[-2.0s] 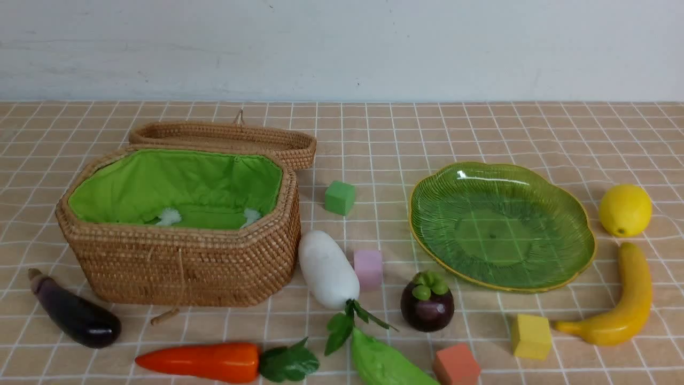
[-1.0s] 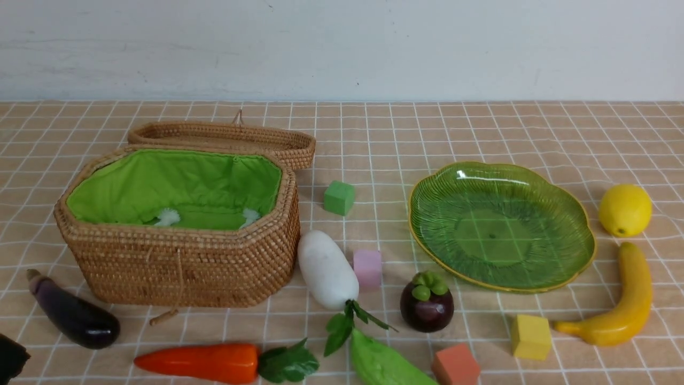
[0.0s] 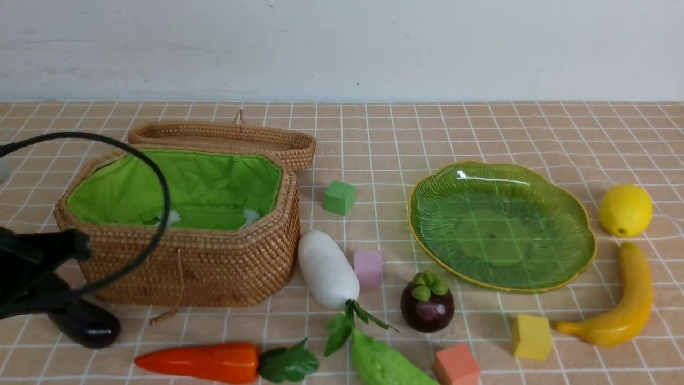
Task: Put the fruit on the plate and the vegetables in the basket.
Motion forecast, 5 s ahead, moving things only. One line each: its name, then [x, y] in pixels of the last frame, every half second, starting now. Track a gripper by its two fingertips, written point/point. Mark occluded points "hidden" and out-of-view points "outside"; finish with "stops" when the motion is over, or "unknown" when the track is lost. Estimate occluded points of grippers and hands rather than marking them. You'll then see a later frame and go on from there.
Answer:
purple eggplant: [76, 312] [76, 312] [63, 278] [49, 244] [71, 209] [199, 180] hidden hidden hidden hidden hidden
orange carrot with leaves: [227, 361] [227, 361] [227, 360] [227, 359] [227, 359] [227, 360] [227, 360] [226, 361] [224, 365] [216, 281] [216, 194]
robot's left gripper: [66, 296]/[66, 296] [25, 299]/[46, 286] [26, 304]/[59, 280] [27, 296]/[48, 282] [43, 122]/[67, 111] [153, 122]/[195, 107] [182, 191]/[186, 193] [225, 333]/[237, 375] [239, 362]/outside [234, 284]/[241, 325] [234, 155]/[244, 194]

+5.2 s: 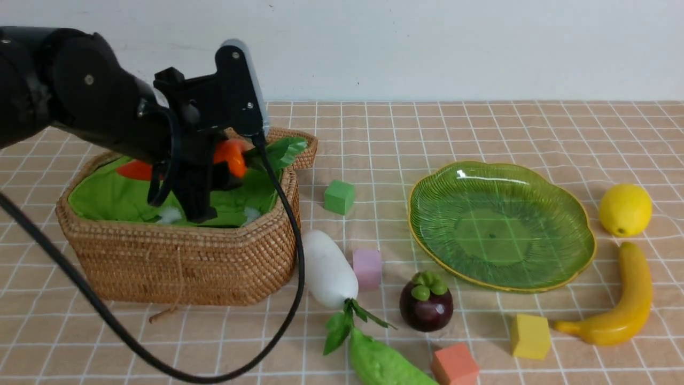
green bitter gourd: [391, 366] [391, 366] [391, 366] [389, 366] [310, 289] [189, 185] hidden hidden hidden hidden hidden
white radish with leaves: [332, 280] [332, 280] [332, 280] [332, 280] [332, 280] [332, 280] [335, 277] [337, 273] [340, 271] [348, 269] [337, 247]
dark purple mangosteen: [428, 303] [428, 303] [428, 303] [428, 303] [428, 303] [428, 303] [428, 303] [428, 303] [428, 303] [428, 304] [442, 307]
robot's left gripper: [228, 150]/[236, 184] [189, 145]/[216, 193] [396, 326]/[386, 367] [412, 380]/outside [360, 233]/[353, 282] [195, 142]/[204, 196] [346, 221]/[330, 268] [357, 256]/[334, 294] [348, 266]/[328, 301] [364, 264]/[346, 298] [376, 256]/[359, 289]

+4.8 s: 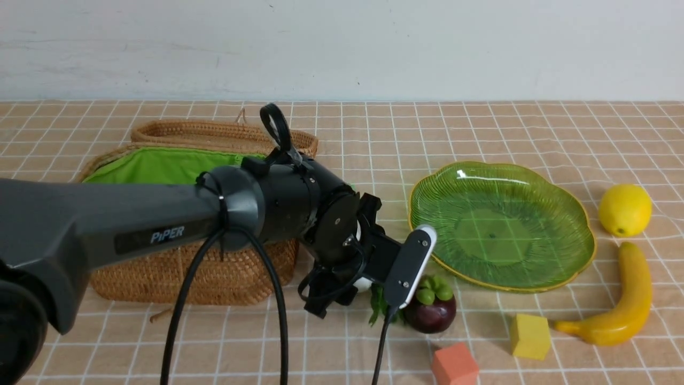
white radish with leaves: [349, 267] [319, 217] [289, 167] [169, 215] [171, 220] stops
dark purple mangosteen: [430, 306] [460, 310] [491, 313] [491, 313] [491, 313] [491, 313] [490, 314] [488, 317] [485, 321] [488, 299] [500, 251]
robot's left gripper: [366, 262]/[349, 296] [396, 255]/[380, 285] [321, 152]/[318, 193] [165, 134]/[188, 182] [243, 112]/[247, 113] [210, 281]/[210, 281] [115, 293]/[115, 293] [116, 290]/[116, 290] [116, 290]/[116, 290] [114, 264]/[114, 264] [116, 243]/[116, 243]
robot's right gripper: outside outside outside outside outside [540, 326]/[555, 325] [472, 308]/[523, 301] [454, 310]/[501, 301] [455, 317]/[496, 311] [455, 259]/[498, 256] [476, 225]/[522, 227]

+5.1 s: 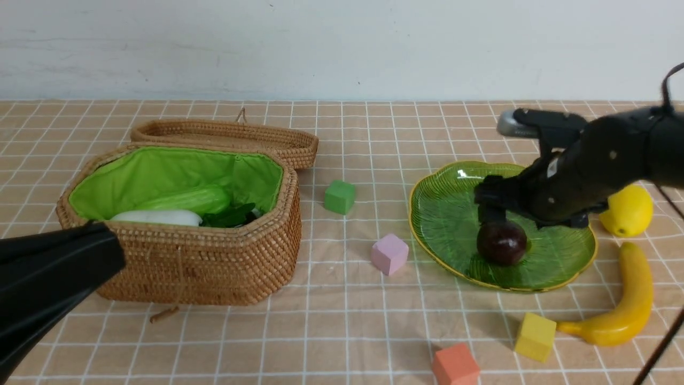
yellow banana: [621, 307] [625, 308] [635, 311] [596, 282] [557, 252] [526, 229] stops
yellow lemon: [625, 211] [625, 211] [625, 211] [625, 211] [625, 211] [625, 211] [625, 211] [600, 207] [482, 189] [457, 212] [464, 211]
robot's left gripper: [116, 243]/[116, 243] [116, 243]/[116, 243] [116, 243]/[116, 243] [115, 241]/[116, 242] [115, 241]/[116, 242] [114, 242]/[116, 244] [113, 248]/[115, 251] [113, 249]/[115, 251] [112, 249]/[115, 251] [90, 259]/[92, 262] [0, 331]/[0, 332]
robot's right gripper: [479, 217]/[530, 219] [631, 287]/[677, 302] [620, 309]/[652, 322] [593, 226]/[620, 230] [548, 202]/[588, 205] [618, 187]/[665, 201] [601, 194]/[642, 206] [605, 183]/[648, 195] [454, 172]/[488, 178] [499, 130]/[533, 132] outside

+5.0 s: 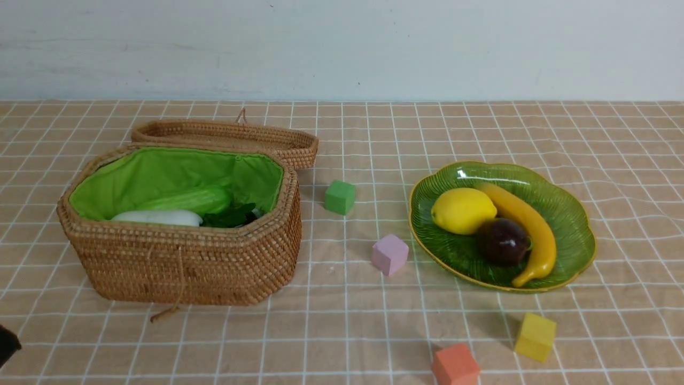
robot's left gripper: [0, 331]/[0, 332] [25, 350]/[25, 350] [25, 350]/[25, 350] [25, 350]/[25, 350] [25, 350]/[25, 351] [24, 350]/[26, 351] outside outside outside stops

